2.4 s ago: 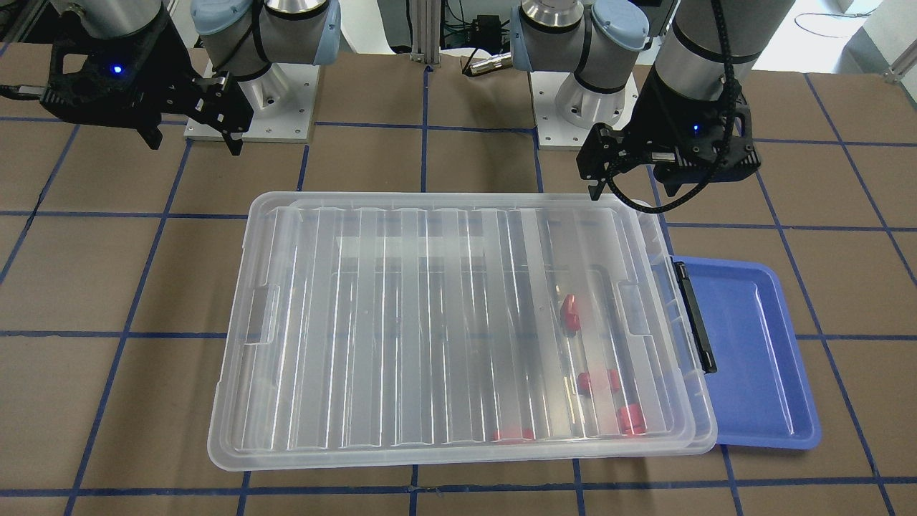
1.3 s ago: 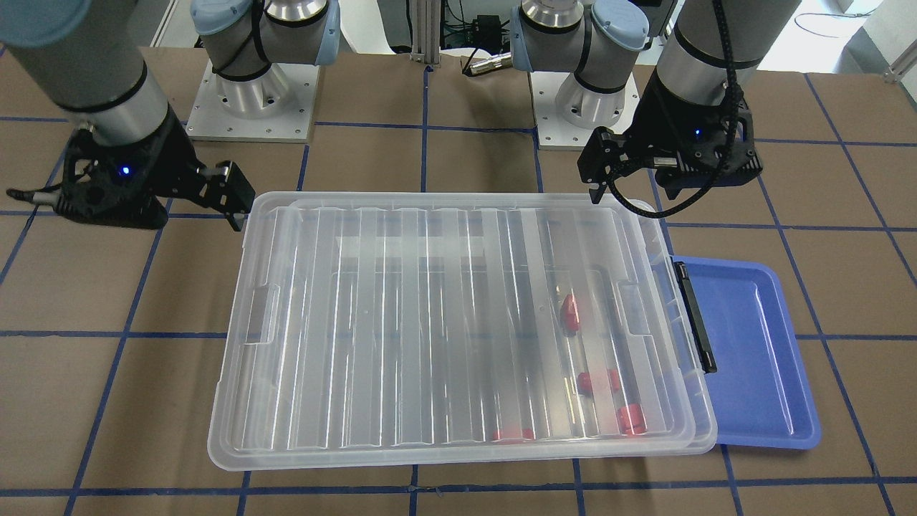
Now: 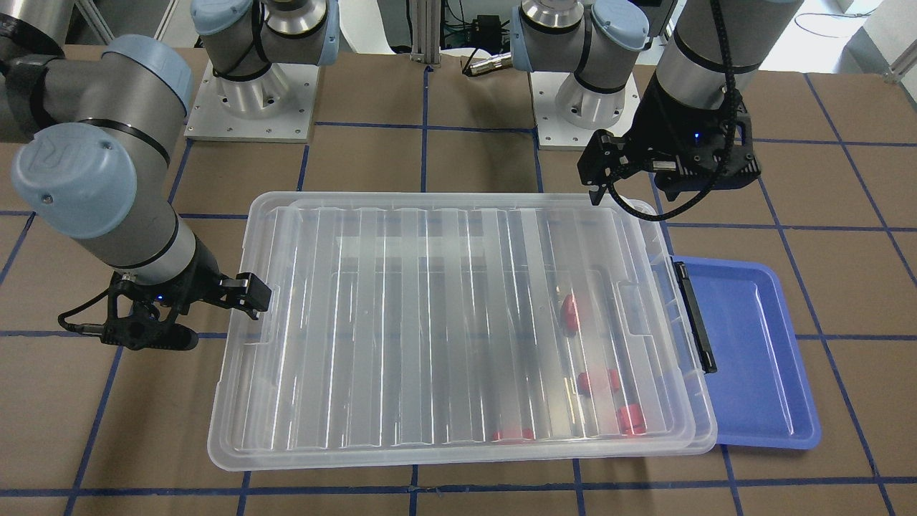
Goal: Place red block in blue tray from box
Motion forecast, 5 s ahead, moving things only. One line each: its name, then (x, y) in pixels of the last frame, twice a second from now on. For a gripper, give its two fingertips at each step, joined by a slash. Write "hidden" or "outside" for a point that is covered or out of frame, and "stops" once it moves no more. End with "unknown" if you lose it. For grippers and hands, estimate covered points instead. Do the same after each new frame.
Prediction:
clear plastic box lid: (454, 324) (439, 324) (424, 324) (408, 324) (391, 324) (368, 324) (352, 323) (339, 323) (330, 322) (324, 322) (318, 321)
robot's left gripper: (663, 198)/(595, 201) (663, 198)/(594, 201) (662, 198)/(594, 201) (662, 199)/(594, 202) (660, 200)/(592, 203) (660, 201)/(592, 204) (659, 201)/(592, 204) (659, 202)/(591, 205) (659, 202)/(591, 206) (652, 207)/(585, 209) (647, 216)/(582, 214)
robot's right gripper: (254, 312)/(190, 307) (252, 316)/(187, 311) (230, 317)/(165, 309) (210, 317)/(146, 307) (186, 318)/(123, 305) (165, 318)/(101, 306) (145, 316)/(79, 305) (130, 315)/(64, 305) (123, 314)/(55, 306) (118, 312)/(48, 303) (114, 310)/(43, 301)

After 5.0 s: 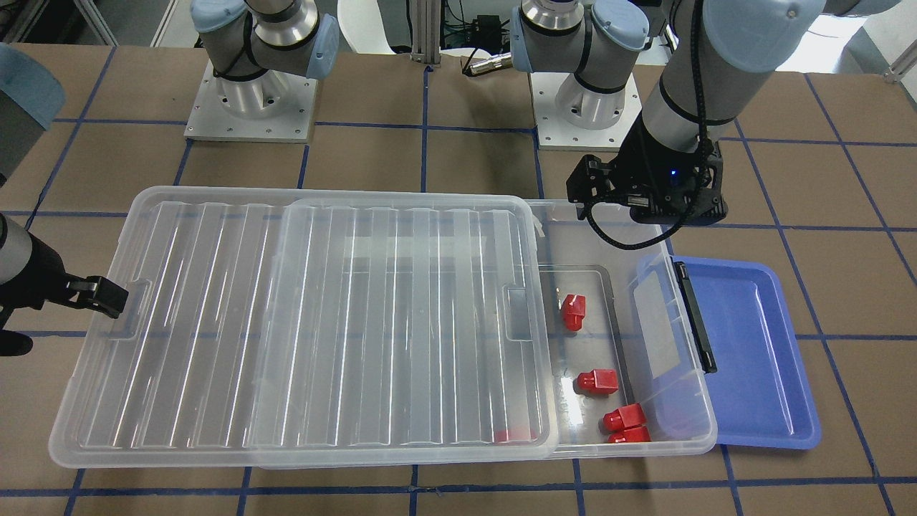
robot's left gripper: (647, 216)/(582, 214) (630, 245)/(571, 243) (618, 266)/(562, 262) (610, 278)/(557, 275) (609, 285)/(556, 282) (606, 291)/(555, 289) (604, 299)/(556, 297) (602, 303)/(555, 302) (599, 307)/(552, 306) (595, 307)/(551, 306) (587, 308)/(555, 307)
robot's right gripper: (114, 310)/(43, 301) (111, 296)/(39, 287) (112, 216)/(35, 205) (124, 167)/(47, 156) (130, 174)/(56, 164) (126, 165)/(51, 153) stops

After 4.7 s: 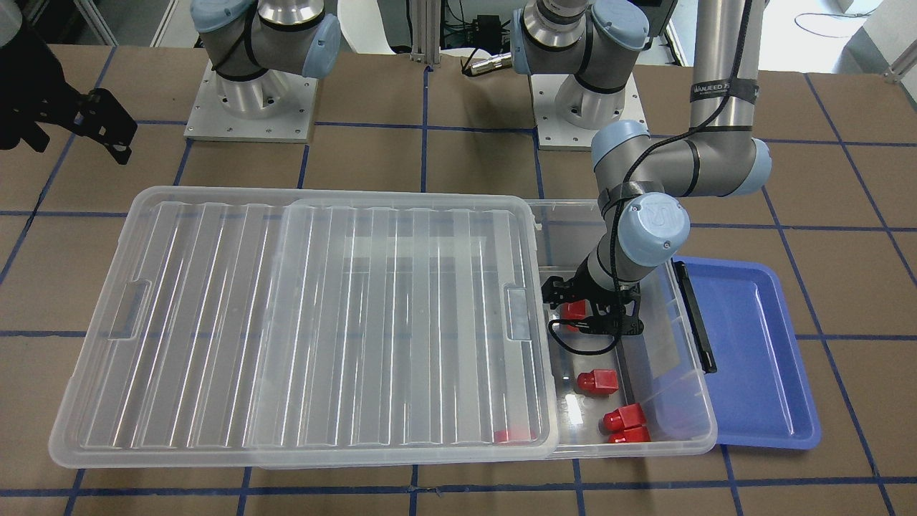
clear plastic box lid: (318, 321) (318, 321) (318, 321) (318, 321) (318, 321) (318, 321) (318, 321) (318, 321) (318, 321) (339, 322) (362, 323)
red block: (573, 311) (586, 299) (599, 288) (612, 276) (672, 286) (734, 299) (763, 311) (748, 323) (733, 336) stops
robot's left gripper: (594, 307)/(550, 305) (580, 310)/(562, 309) (587, 303)/(568, 303) (612, 274)/(591, 273) (689, 255)/(666, 254) (770, 278)/(750, 273) (763, 311)/(744, 306) (746, 325)/(728, 321) (743, 335)/(717, 328) (774, 330)/(727, 319) (801, 292)/(743, 278)
robot's right gripper: (124, 159)/(47, 146) (125, 160)/(50, 147) (126, 161)/(52, 147) (125, 165)/(51, 150) (117, 201)/(45, 187) (87, 247)/(18, 236) (91, 267)/(24, 259) (103, 272)/(38, 265) (112, 274)/(47, 268) (138, 277)/(72, 273) (155, 278)/(89, 276)

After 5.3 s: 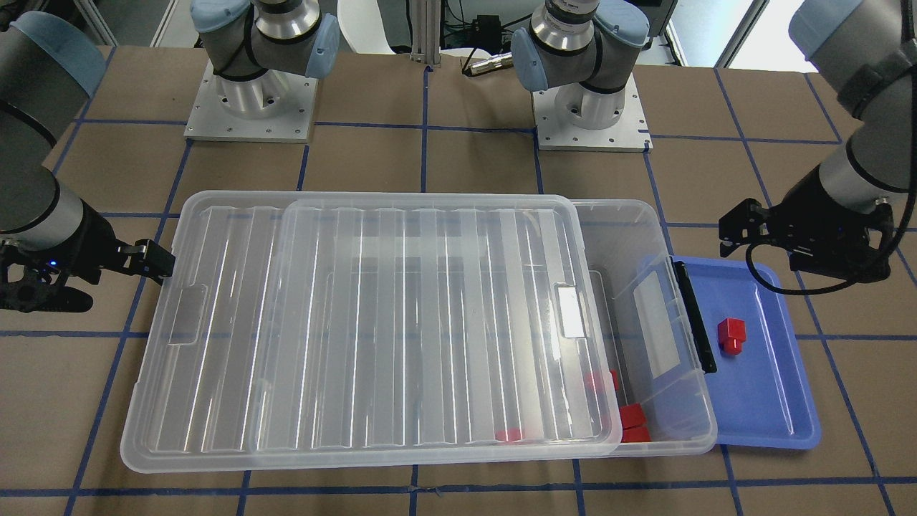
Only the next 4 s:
clear plastic box lid: (375, 324) (400, 323) (424, 323) (444, 322) (449, 322) stops
robot's left gripper: (792, 273)/(729, 259) (732, 235)/(665, 231) (652, 211)/(586, 214) (654, 207)/(587, 211) (675, 207)/(609, 214) (674, 207)/(608, 213) (674, 207)/(608, 214) (676, 214)/(610, 221) (676, 214)/(610, 221)
robot's right gripper: (164, 279)/(99, 277) (196, 281)/(132, 277) (223, 281)/(160, 274) (239, 282)/(176, 275) (235, 279)/(171, 273) (230, 216)/(162, 210) (225, 132)/(153, 125) (231, 114)/(159, 107) (249, 126)/(179, 120)

